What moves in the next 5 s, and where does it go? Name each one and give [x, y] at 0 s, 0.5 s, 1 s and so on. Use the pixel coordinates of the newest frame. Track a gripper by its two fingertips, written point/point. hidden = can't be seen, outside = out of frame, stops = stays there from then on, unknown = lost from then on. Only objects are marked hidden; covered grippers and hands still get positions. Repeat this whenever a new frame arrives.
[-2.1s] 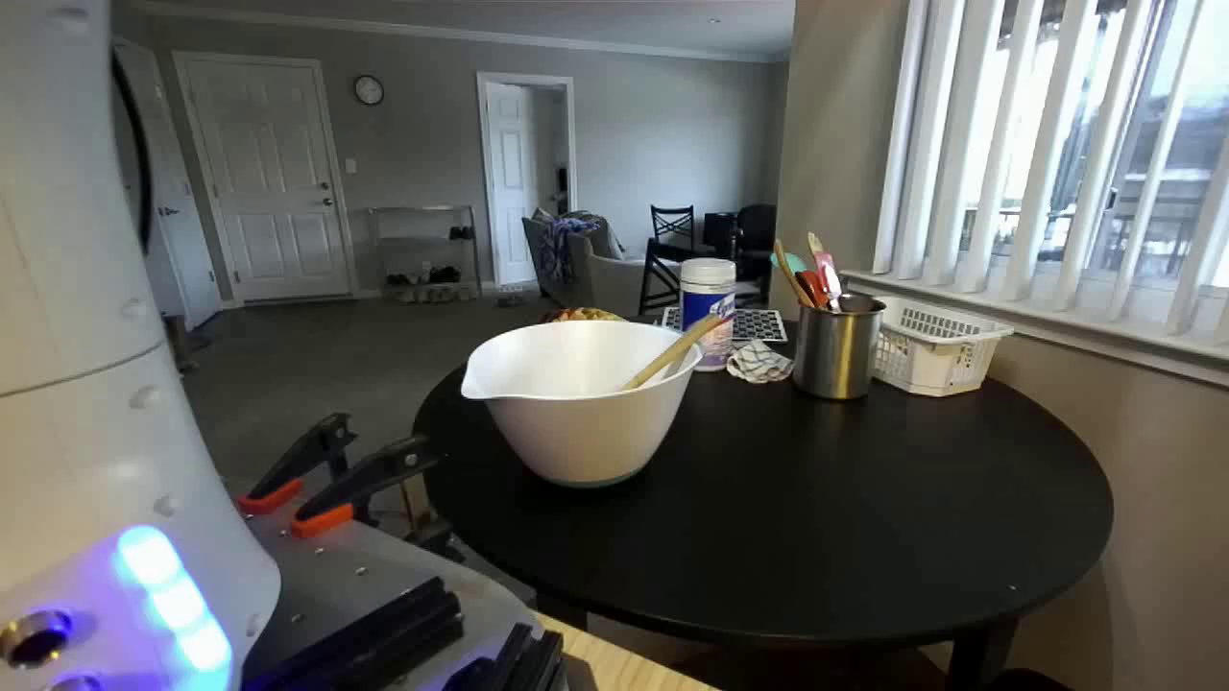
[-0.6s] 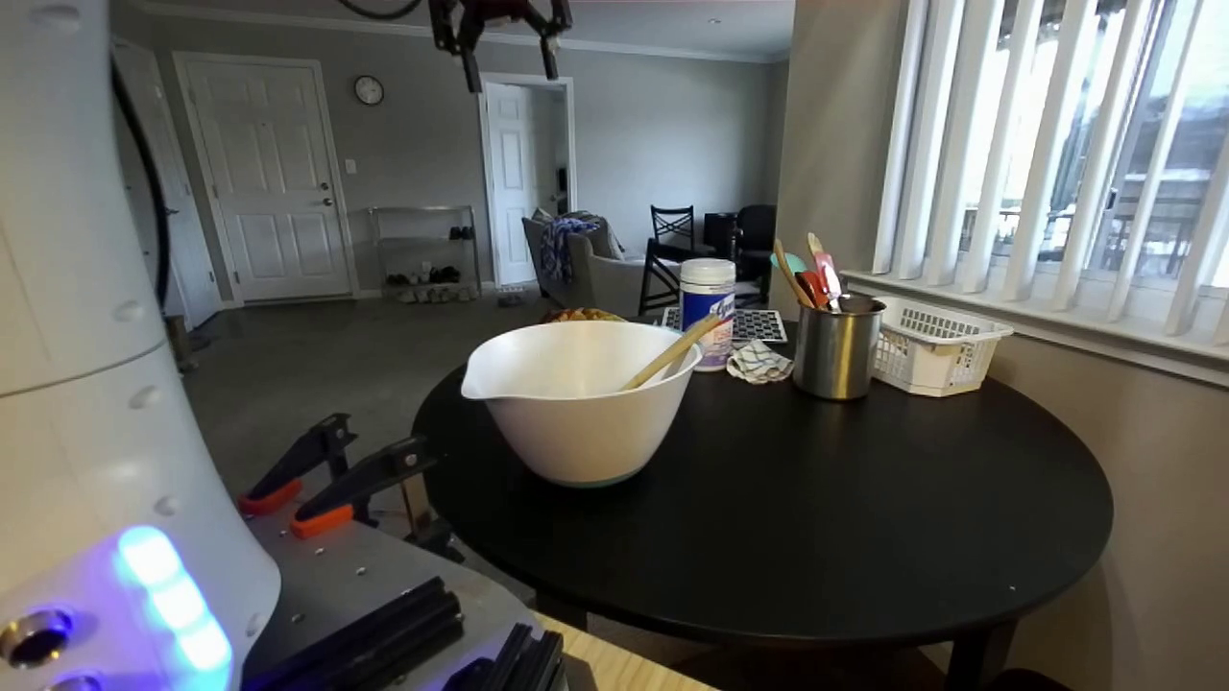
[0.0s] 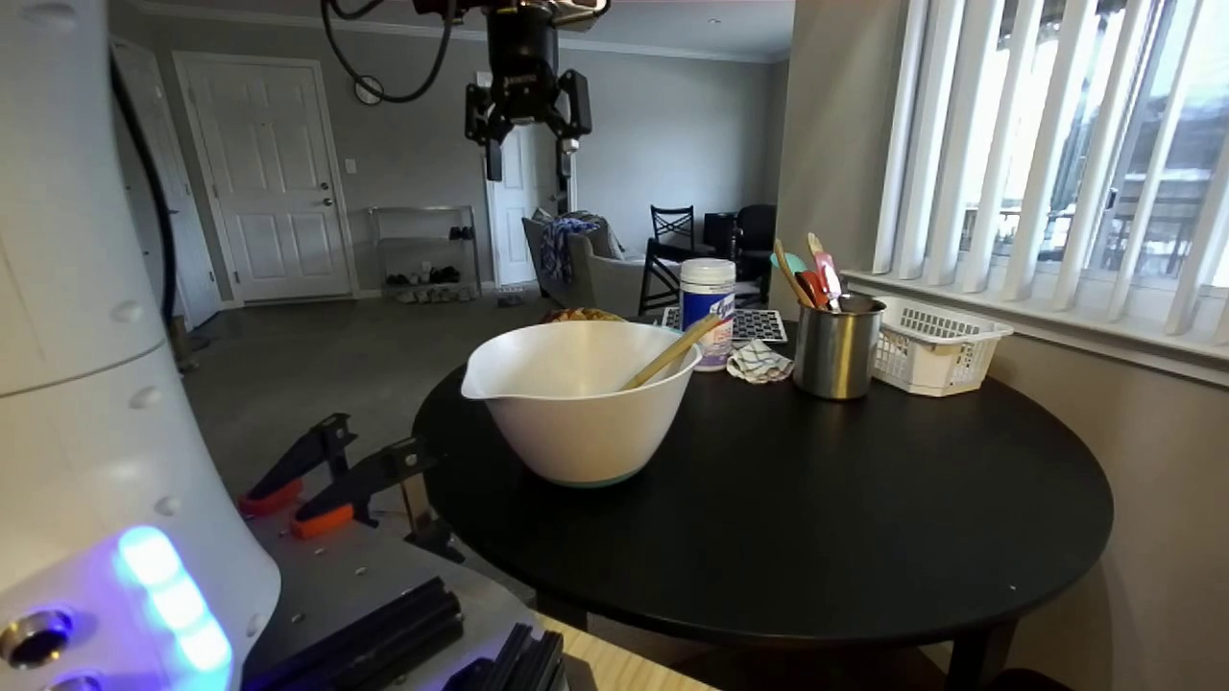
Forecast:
gripper: [562, 177]/[499, 181] [563, 177]/[501, 182] [631, 191]/[568, 198] [701, 247]/[637, 248] [709, 284]/[649, 284] [711, 285]/[651, 284] [740, 296]/[678, 296] [762, 342]/[702, 335] [758, 340]/[704, 328] [766, 320]/[711, 303] [758, 327]/[704, 306]

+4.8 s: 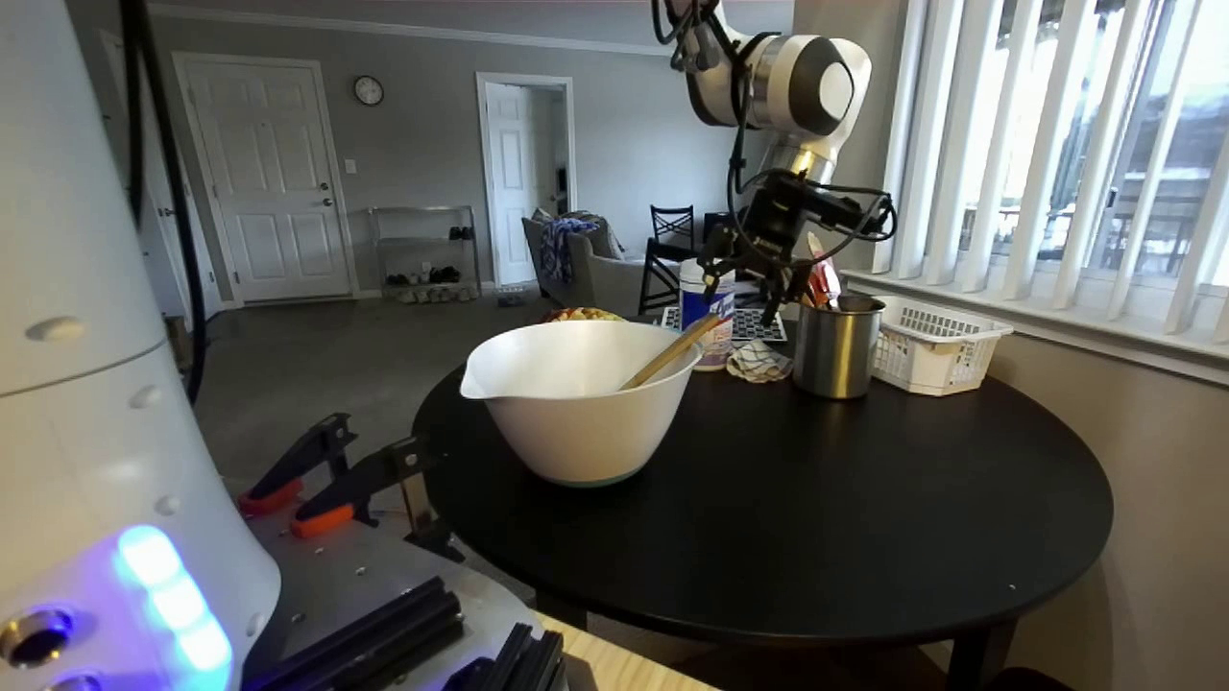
gripper: [762, 326]/[707, 306] [760, 328]/[705, 307] [760, 328]/[705, 307] [756, 326]/[702, 302] [746, 313]/[697, 278] [729, 325]/[685, 289] [740, 340]/[697, 305] [741, 333]/[698, 294] [746, 334]/[704, 294] stops

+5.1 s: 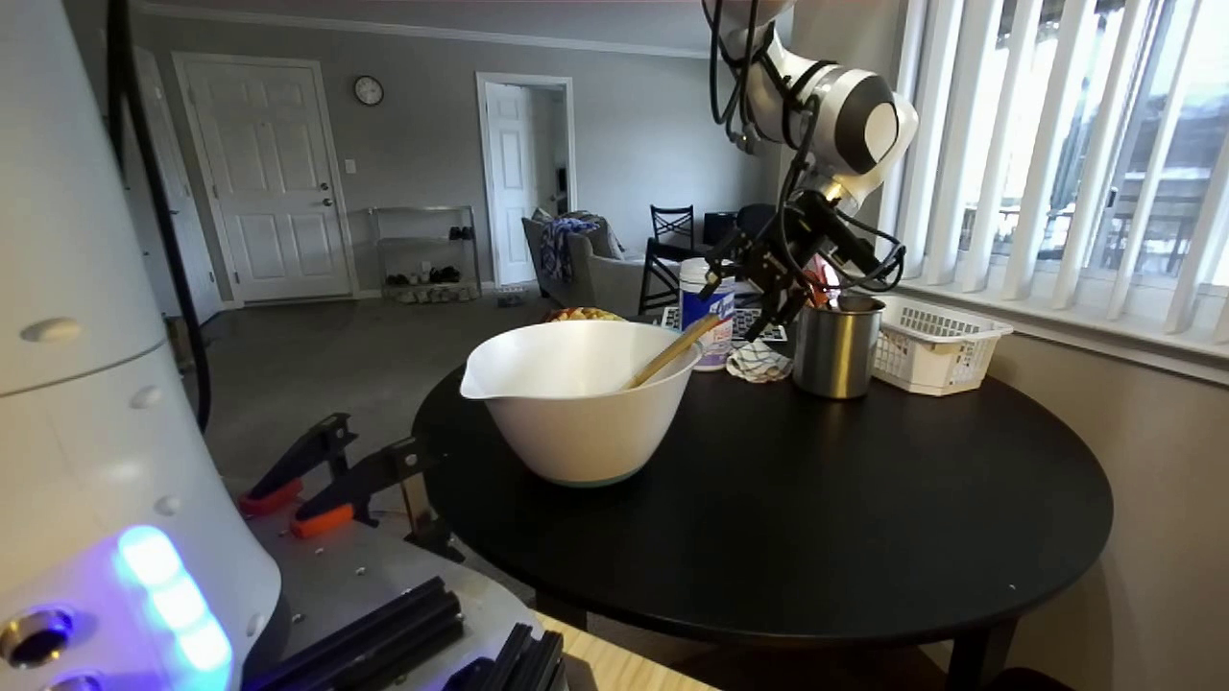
wooden slotted spoon: [639, 380] [639, 380] [639, 380] [639, 378] [639, 375] [642, 364] [652, 324] [640, 293] [659, 308] [660, 311] [659, 319]
gripper: [746, 340]/[702, 304] [743, 344]/[700, 306] [727, 346]/[690, 310] [710, 341]/[692, 324] [705, 323]/[699, 318] [710, 309]/[704, 304] [722, 238]/[716, 233] [695, 200]/[689, 196] [699, 226]/[693, 223] stops

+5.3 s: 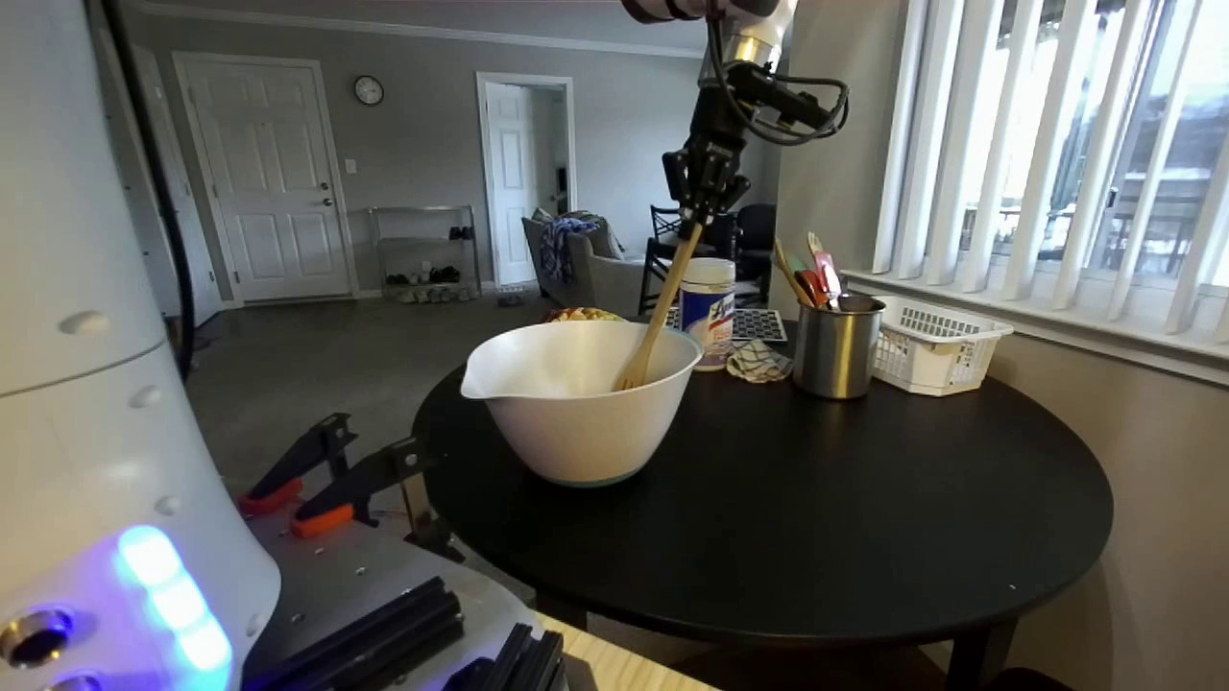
wooden slotted spoon: [657, 324] [671, 312] [685, 299] [677, 297] [666, 291] [649, 273] [640, 274] [628, 274] [621, 284] [620, 301] [627, 318]
white mixing bowl with teal handle: [582, 399] [588, 391] [611, 380] [586, 390] stops
gripper: [692, 243]/[685, 241] [698, 229]/[692, 228] [704, 206]/[698, 206] [698, 212]/[693, 212] [686, 198]/[682, 198] [656, 171]/[652, 171] [653, 171]/[649, 171] [634, 173]/[631, 174] [605, 174]/[602, 174] [602, 207]/[599, 209] [614, 227]/[611, 229]

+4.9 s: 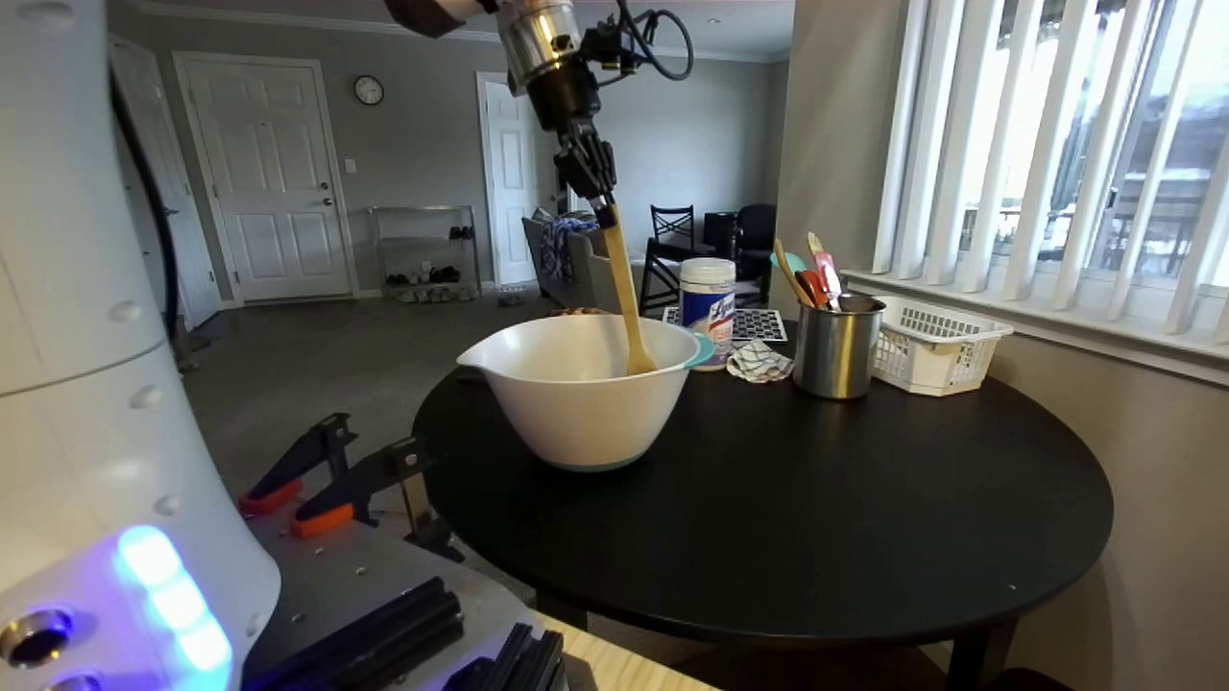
wooden slotted spoon: [628, 317] [624, 329] [620, 340] [611, 341] [581, 338] [546, 334] [528, 336] [509, 323] [547, 315] [594, 324] [605, 337]
gripper: [613, 225]/[611, 226] [610, 246]/[607, 248] [611, 251]/[608, 252] [611, 253]/[608, 253] [568, 254]/[565, 254] [519, 258]/[517, 257] [495, 254]/[493, 254] [474, 237]/[470, 238] [501, 222]/[497, 224] [558, 234]/[554, 237] [584, 254]/[580, 257]

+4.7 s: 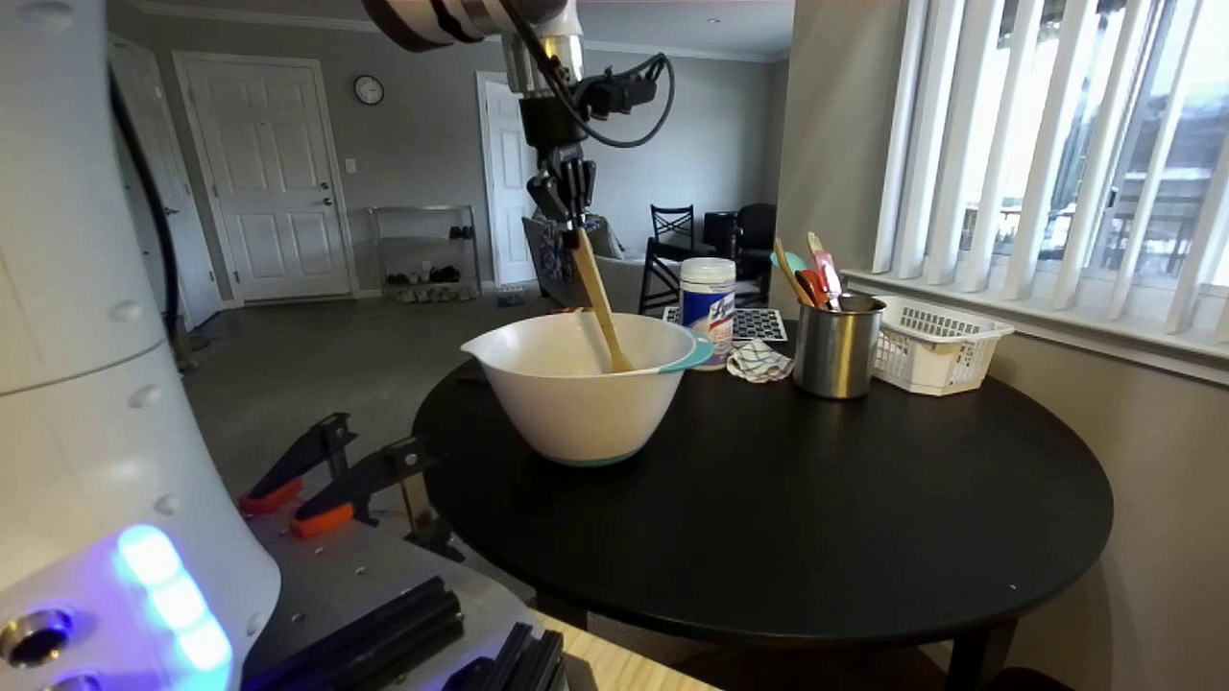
wooden slotted spoon: [607, 330] [604, 340] [584, 338] [542, 331] [527, 315] [543, 307] [582, 310] [605, 323] [596, 339] [569, 342] [550, 333]
gripper: [575, 245]/[571, 248] [582, 256]/[578, 258] [569, 253]/[565, 254] [528, 250]/[524, 251] [506, 228]/[501, 229] [521, 213]/[516, 215] [552, 221]/[547, 223] [575, 235]/[570, 238] [577, 252]/[572, 253] [550, 254]/[545, 256] [529, 245]/[524, 246]

